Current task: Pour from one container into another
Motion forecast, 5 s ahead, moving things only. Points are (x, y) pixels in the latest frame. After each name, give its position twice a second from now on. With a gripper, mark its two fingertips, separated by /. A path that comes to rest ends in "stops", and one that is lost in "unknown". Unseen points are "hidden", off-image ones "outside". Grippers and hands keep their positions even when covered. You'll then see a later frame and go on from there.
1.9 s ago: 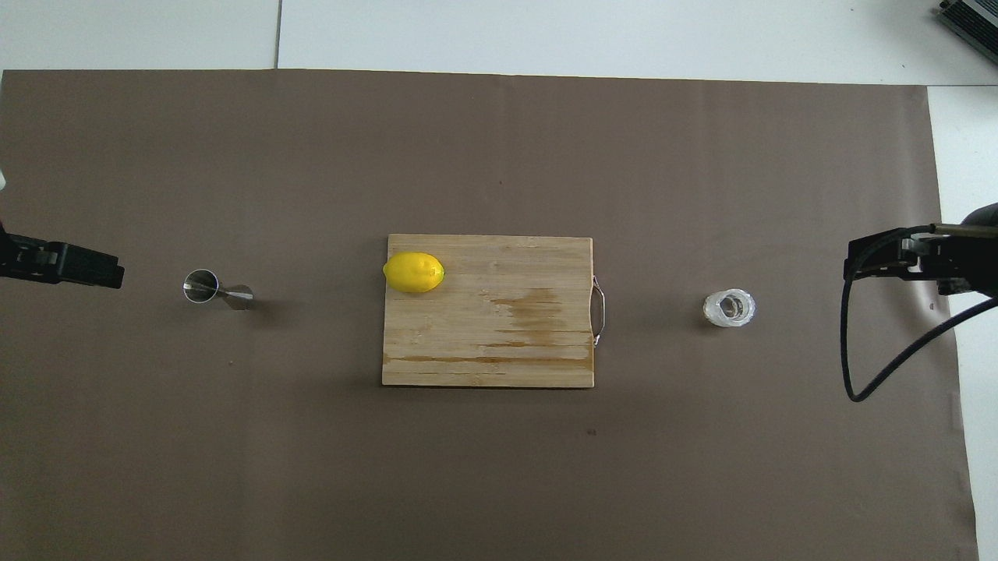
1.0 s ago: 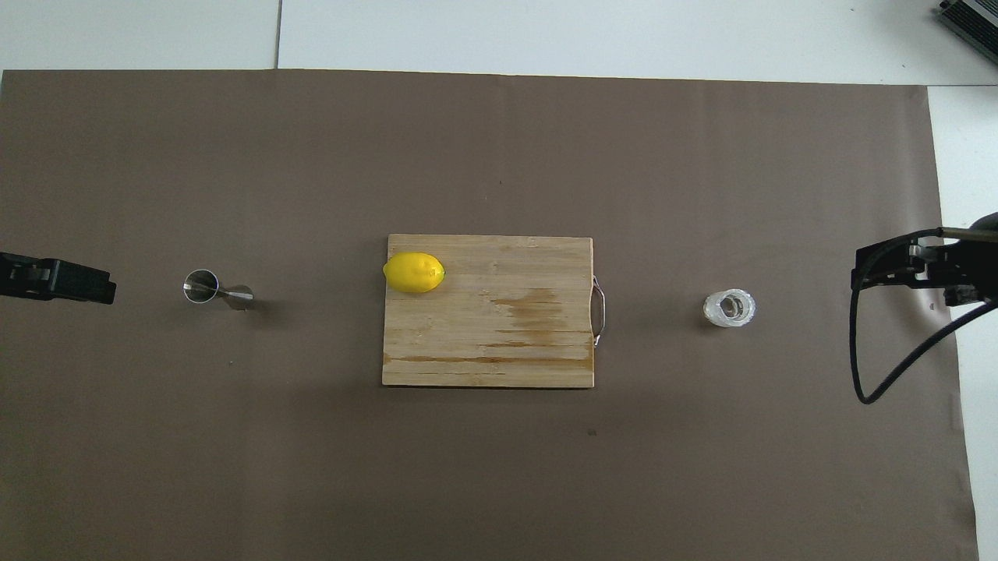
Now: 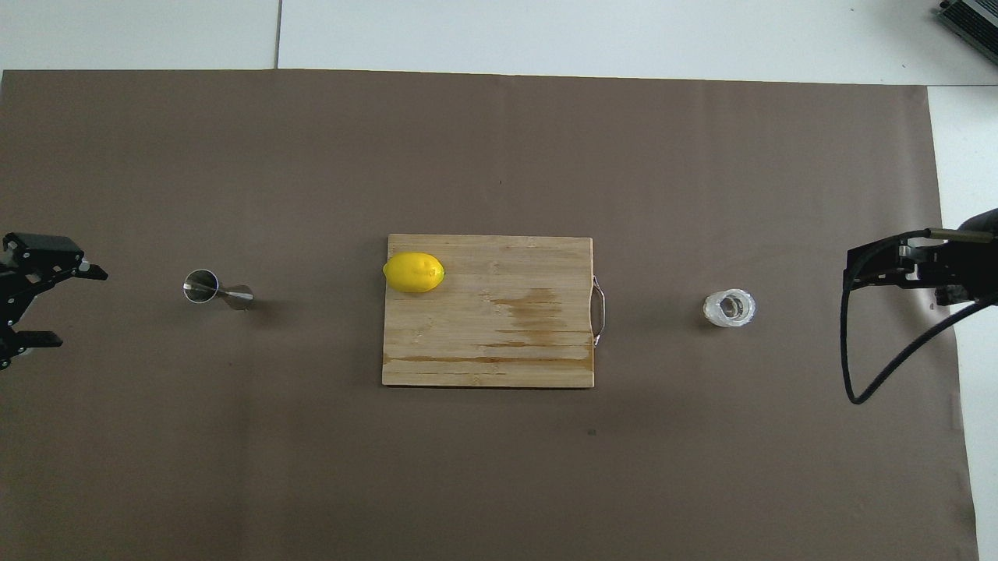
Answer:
left gripper: (108, 276)/(61, 341) (148, 265)/(120, 332) (179, 255)/(162, 320) (196, 254)/(179, 317) (215, 257)/(198, 319) (226, 258)/(211, 319) (228, 257)/(214, 319) (226, 259)/(214, 319) (227, 262)/(215, 316) (228, 265)/(217, 313) (227, 271)/(220, 307)

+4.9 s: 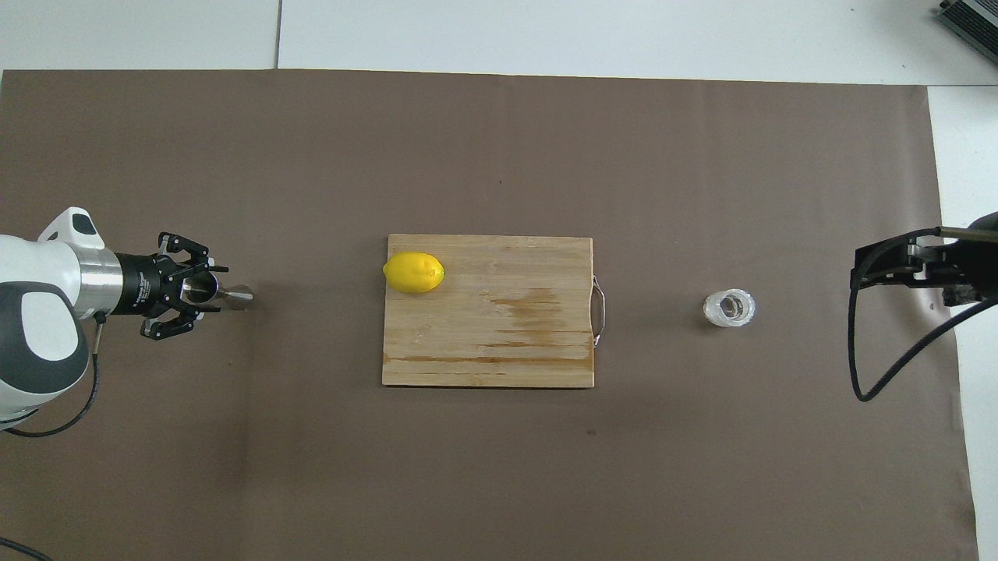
steel jigger: (217, 290) (217, 287) (214, 281) (216, 266) (292, 260) (397, 267) (460, 272) (519, 283) (536, 295) (538, 304) (536, 305)
left gripper: (228, 270)/(220, 309) (225, 276)/(220, 301) (222, 272)/(218, 295) (229, 256)/(224, 281) (303, 250)/(297, 277) (403, 256)/(398, 285) (466, 259)/(462, 287) (524, 271)/(520, 297) (540, 284)/(537, 309) (541, 293)/(539, 318) (540, 294)/(538, 319)

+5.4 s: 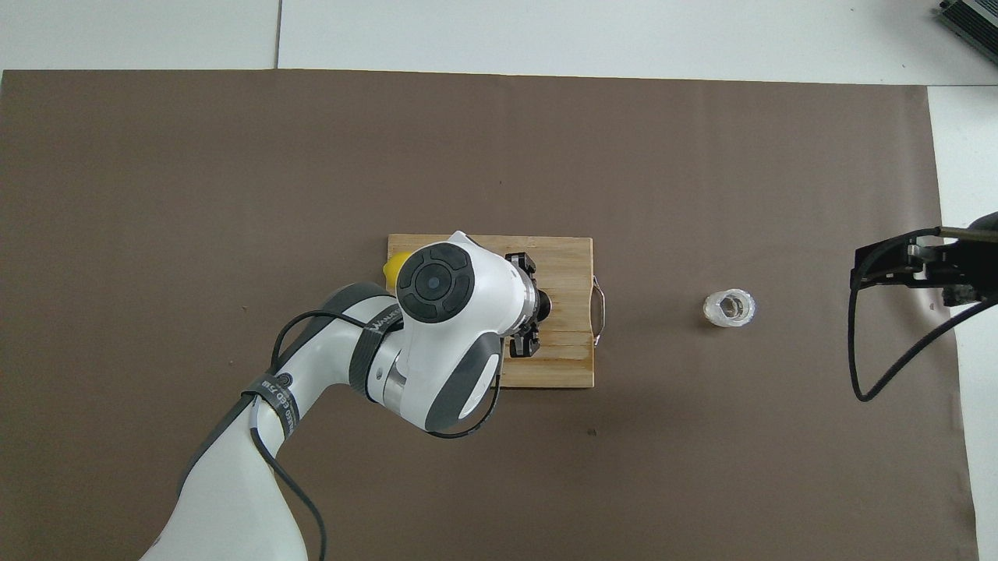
left gripper: (538, 293)/(536, 318) (538, 289)/(537, 323) (534, 275)/(533, 328) (522, 258)/(521, 324) (474, 245)/(462, 315) (385, 230)/(350, 298) (299, 224)/(243, 279) (215, 234)/(169, 263) (165, 242)/(164, 257) (135, 252)/(133, 266) (128, 257)/(125, 272)
right gripper: (853, 270)/(851, 284) (853, 270)/(851, 284) (853, 270)/(851, 284) (853, 270)/(851, 284) (853, 272)/(852, 286) (844, 279)/(844, 293) (822, 290)/(812, 305) (800, 285)/(774, 320) (770, 265)/(754, 326) (746, 272)/(744, 334) (736, 276)/(739, 336)

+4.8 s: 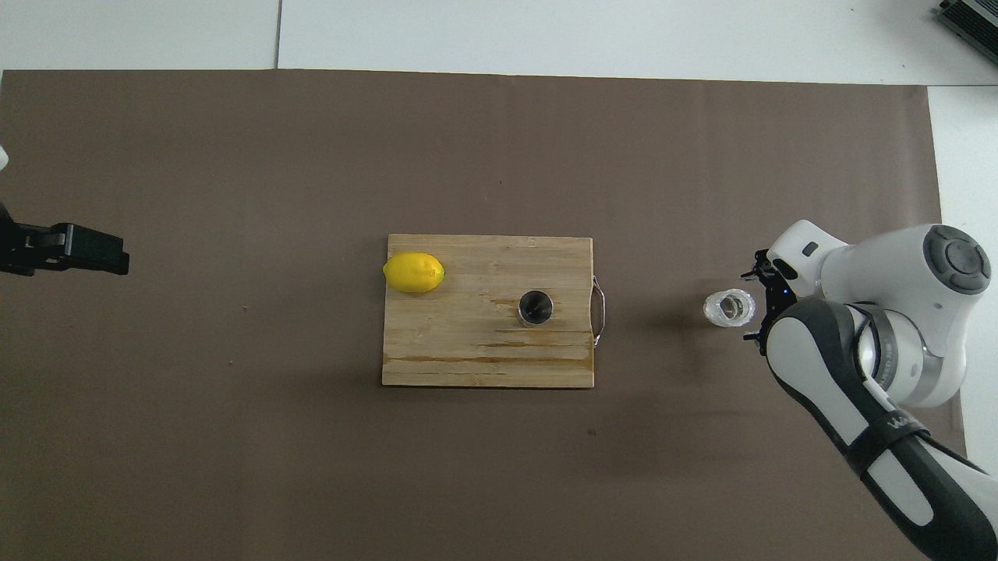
small clear glass: (728, 307) (728, 307) (725, 304) (714, 296) (704, 288) (675, 277) (627, 263) (593, 264) (575, 270) hidden hidden
right gripper: (742, 276)/(744, 337) (725, 276)/(731, 333) (719, 285)/(724, 324) (707, 278)/(711, 315) (697, 269)/(701, 307) (670, 258)/(671, 297) (626, 243)/(624, 284) (594, 242)/(588, 286) (579, 249)/(569, 292) (570, 257)/(556, 298) (571, 263)/(558, 302)

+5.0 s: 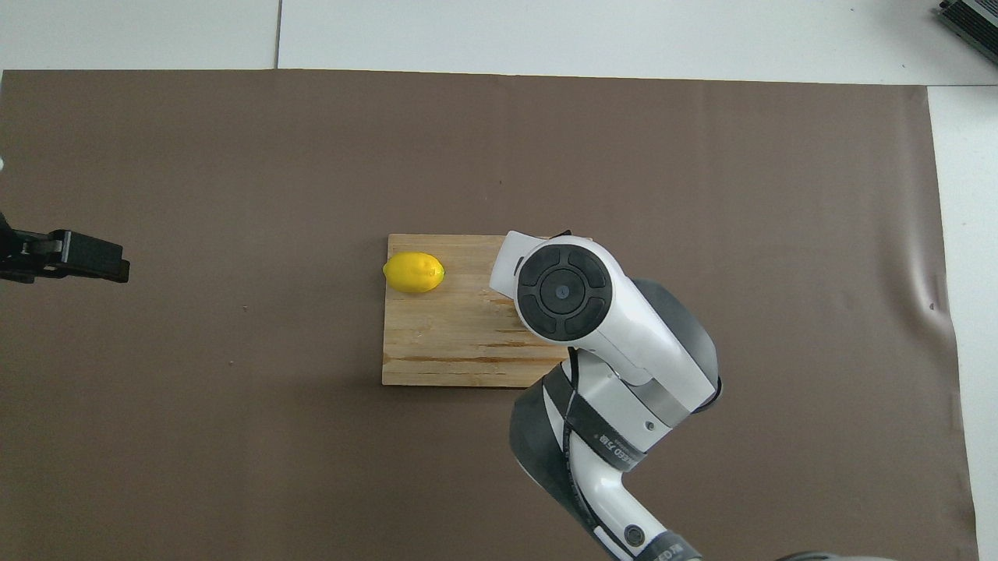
right gripper: (571, 263)/(558, 302) (571, 263)/(558, 302) (563, 265)/(554, 304) (566, 263)/(557, 302) (565, 268)/(564, 305) (569, 268)/(581, 305) (570, 268)/(586, 305) stops

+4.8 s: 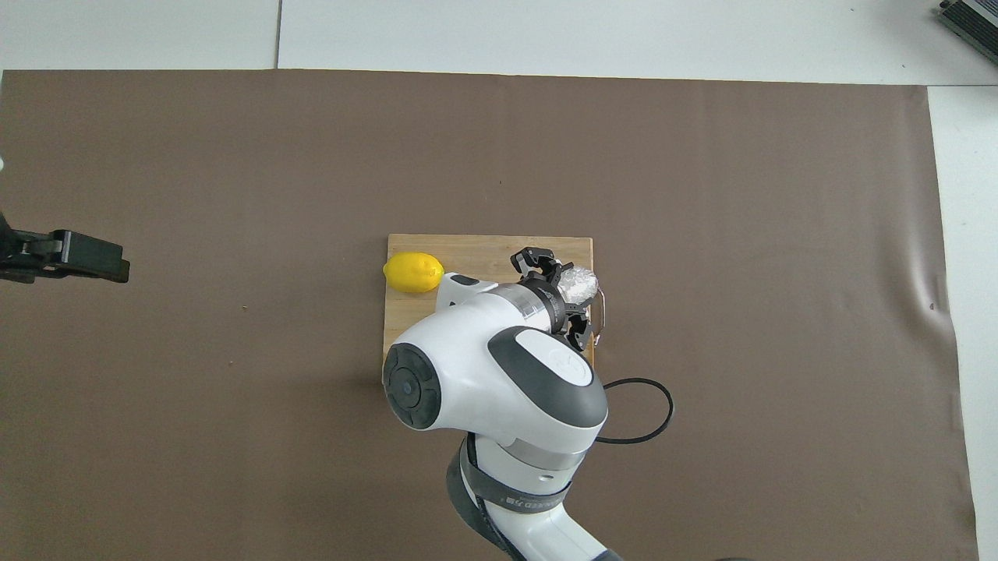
small clear glass: (574, 287) (580, 284) (569, 294) (573, 291) (577, 291) (578, 291) (577, 290) (577, 292) (583, 292) (605, 290) hidden
right gripper: (564, 266)/(586, 304) (571, 263)/(593, 301) (560, 274)/(585, 310) (564, 271)/(589, 308) (568, 270)/(593, 307) (568, 271)/(593, 307) (568, 270)/(593, 306) (568, 271)/(592, 307) (574, 272)/(596, 309) (607, 267)/(619, 306) (664, 254)/(656, 297)

